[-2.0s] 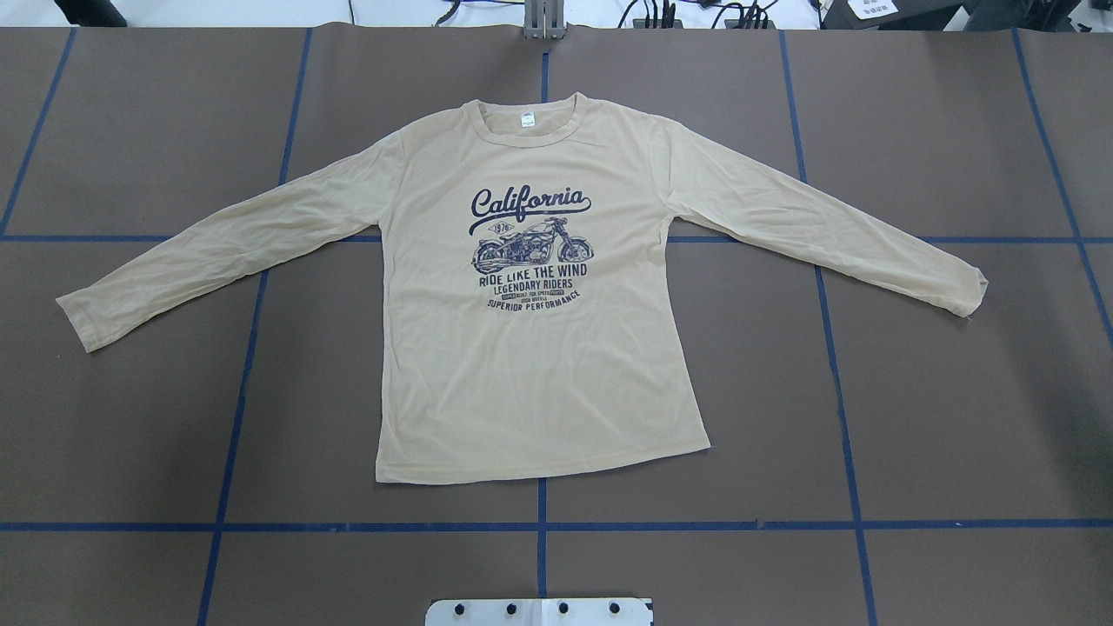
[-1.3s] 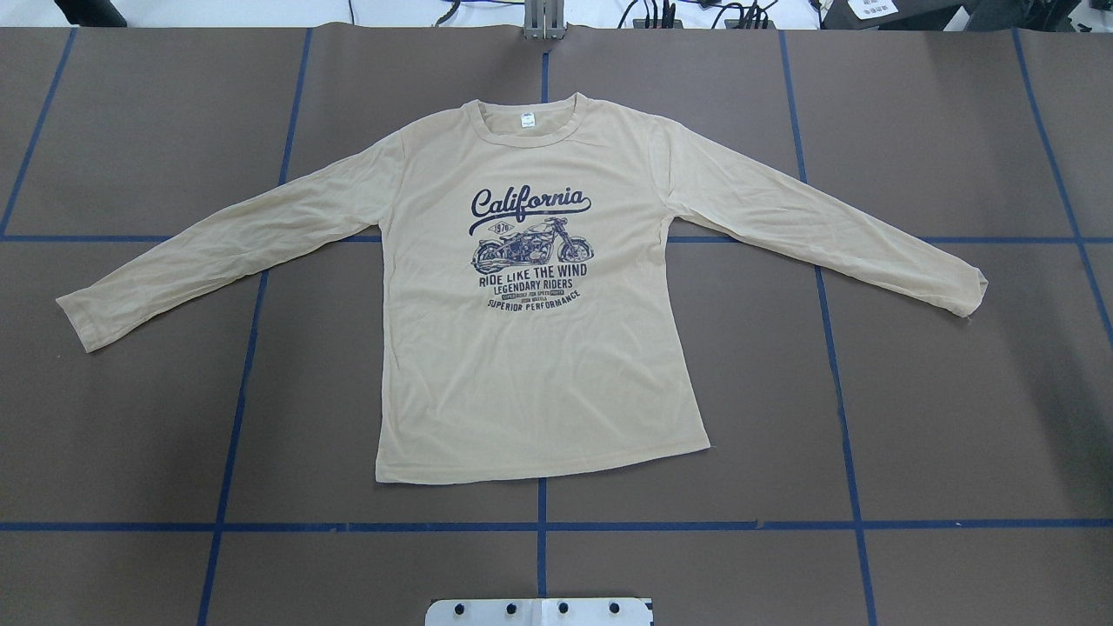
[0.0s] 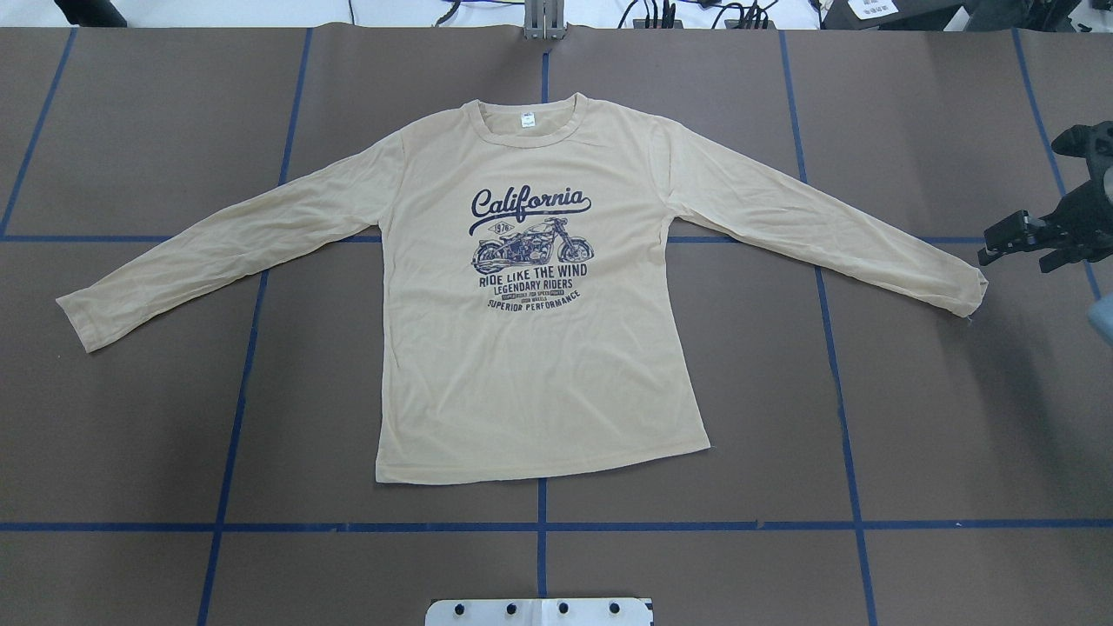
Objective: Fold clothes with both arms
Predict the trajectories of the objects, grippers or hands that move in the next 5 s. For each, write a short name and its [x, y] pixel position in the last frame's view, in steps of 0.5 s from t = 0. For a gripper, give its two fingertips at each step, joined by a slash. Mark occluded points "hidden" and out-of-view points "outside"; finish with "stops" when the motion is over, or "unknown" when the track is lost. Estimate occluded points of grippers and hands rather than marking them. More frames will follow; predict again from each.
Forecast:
beige long-sleeve shirt: [525, 278] [525, 278] [525, 278] [525, 278] [525, 278] [523, 278] [515, 278] [502, 281] [493, 285] stops
robot's right gripper: [983, 261]/[1040, 267] [968, 267]/[1020, 277] [954, 269]/[1001, 280] [958, 274]/[993, 282] [973, 279]/[974, 279] [940, 236]/[940, 236] [776, 175]/[776, 175] [587, 146]/[588, 146] [468, 171]/[469, 171] [416, 190]/[417, 190] [380, 194]/[381, 194]

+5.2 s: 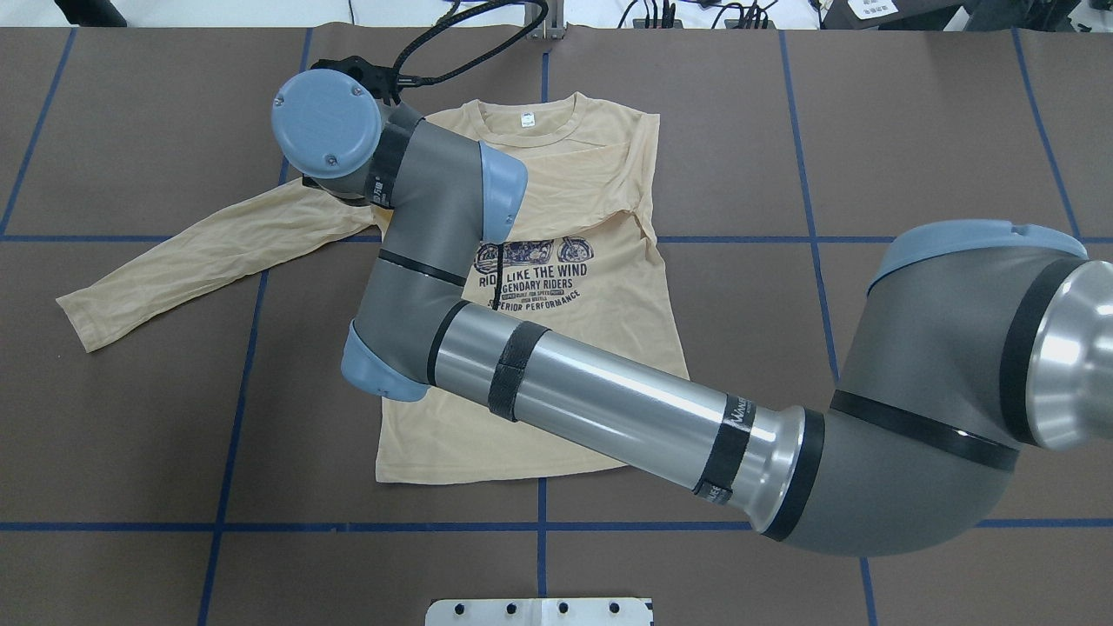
beige long-sleeve shirt: [485, 289] [485, 289] [485, 289] [485, 289] [485, 289] [485, 289] [485, 289] [494, 287] [511, 292] [527, 297] [529, 295]
robot's left gripper: outside outside outside/[42, 267] [43, 275]/[90, 289] [59, 288]/[90, 297] [57, 302]/[73, 306] [77, 308]/[77, 308] [160, 251]/[160, 251] [361, 163]/[362, 163] [574, 131]/[574, 131] [670, 171]/[675, 168]
robot's right gripper: [371, 193]/[372, 193] [324, 187]/[364, 191] [344, 153]/[418, 176] [512, 147]/[580, 169] [620, 139]/[686, 162] [623, 143]/[687, 165] [636, 128]/[700, 151] [747, 106]/[811, 126] [923, 144]/[988, 150] [975, 164]/[1040, 165] [976, 164]/[1040, 165]

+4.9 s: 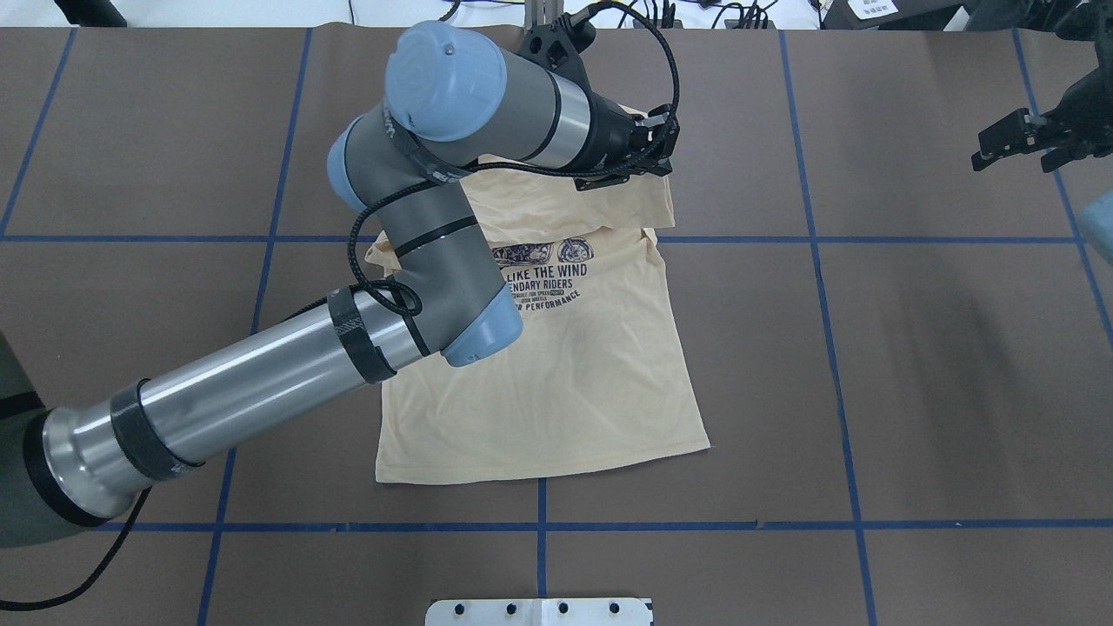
robot's left gripper: [667, 166]/[668, 165] [644, 181]/[690, 154] [515, 196]/[572, 166] [466, 199]/[522, 176] [463, 200]/[519, 178] [463, 200]/[519, 178] [462, 201]/[518, 178] [462, 201]/[517, 179] [443, 212]/[497, 190] [417, 227]/[469, 205] [397, 308]/[450, 277]
robot's right gripper: [976, 164]/[1041, 165] [958, 165]/[1023, 171] [777, 246]/[840, 278] [675, 394]/[728, 437] [673, 432]/[721, 472] [678, 435]/[726, 473] [683, 430]/[728, 467] [686, 431]/[726, 464] [687, 433]/[722, 461] [703, 435]/[704, 435] [706, 430]/[707, 430]

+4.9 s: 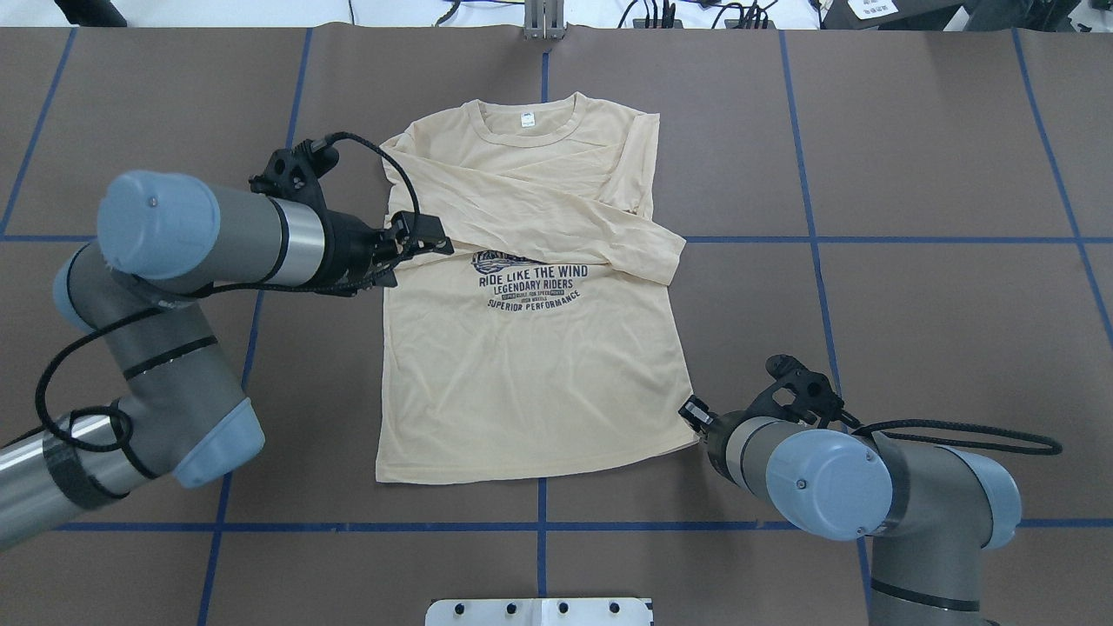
beige long-sleeve shirt: [529, 294] [530, 295] [532, 299] [534, 303] [536, 306] [536, 306] [536, 306] [536, 306] [548, 326] [558, 346] [557, 291]
robot's left gripper: [399, 279]/[451, 249] [395, 402]/[452, 375] [360, 473]/[412, 449] [369, 491]/[410, 470] [377, 493]/[411, 474] [382, 498]/[415, 480] [385, 498]/[410, 485] [400, 490]/[400, 489] [387, 502]/[388, 502] [394, 523]/[395, 523] [419, 349]/[419, 349]
robot's right gripper: [704, 429]/[704, 430] [715, 446]/[716, 446] [715, 467]/[716, 467] [723, 469]/[724, 470] [722, 470]/[723, 471] [723, 470]/[723, 471] [723, 470]/[724, 470] [724, 469]/[725, 469] [736, 495]/[736, 495] [748, 511]/[749, 512] [735, 350]/[736, 351]

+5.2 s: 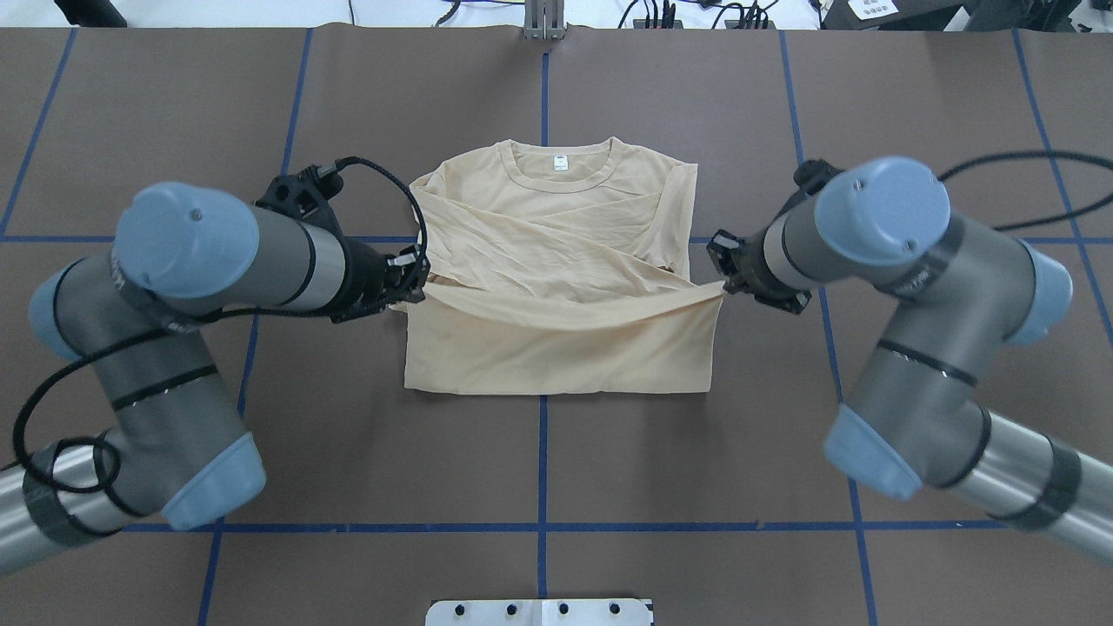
beige long-sleeve shirt: [556, 273] [559, 241] stops
robot's left gripper: [418, 295]/[419, 295] [398, 187]/[398, 187] [409, 166]/[409, 166] [411, 156]/[413, 154] [400, 144]/[412, 136] [392, 131]/[405, 122] [384, 132]/[397, 123] stops
robot's right gripper: [731, 287]/[732, 287] [728, 161]/[728, 162] [698, 151]/[699, 151] [688, 161]/[689, 162] [661, 131]/[697, 148] [679, 165]/[725, 204] [682, 240]/[719, 284] [687, 281]/[723, 321] [683, 304]/[715, 338] [701, 321]/[704, 325] [703, 322]/[703, 322]

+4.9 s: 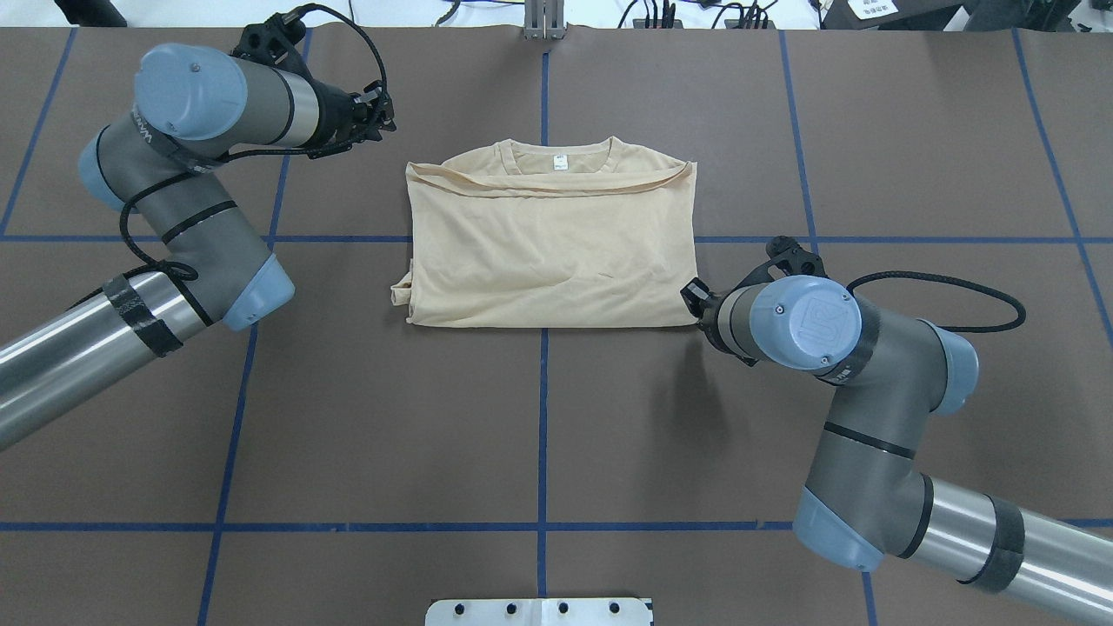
beige long-sleeve shirt: [553, 237] [553, 237] [553, 237] [553, 237] [553, 237] [553, 237] [570, 260] [623, 338] [639, 369] stops
robot's left gripper: [381, 133]/[393, 124] [379, 132]/[391, 123] [374, 135]/[386, 126] [370, 134]/[383, 125] [367, 134]/[380, 125] [366, 134]/[379, 125] [369, 134]/[381, 125] [395, 148]/[408, 139] [422, 199]/[436, 187] [415, 267]/[440, 249] [441, 346]/[468, 330]
robot's right gripper: [704, 322]/[704, 322] [704, 319]/[704, 320] [700, 296]/[724, 322] [695, 297]/[725, 330] [691, 302]/[714, 327] [700, 314]/[700, 315] [709, 359]/[709, 359] [724, 492]/[725, 493] [715, 566]/[725, 575] [682, 480]/[733, 534] [674, 350]/[727, 409]

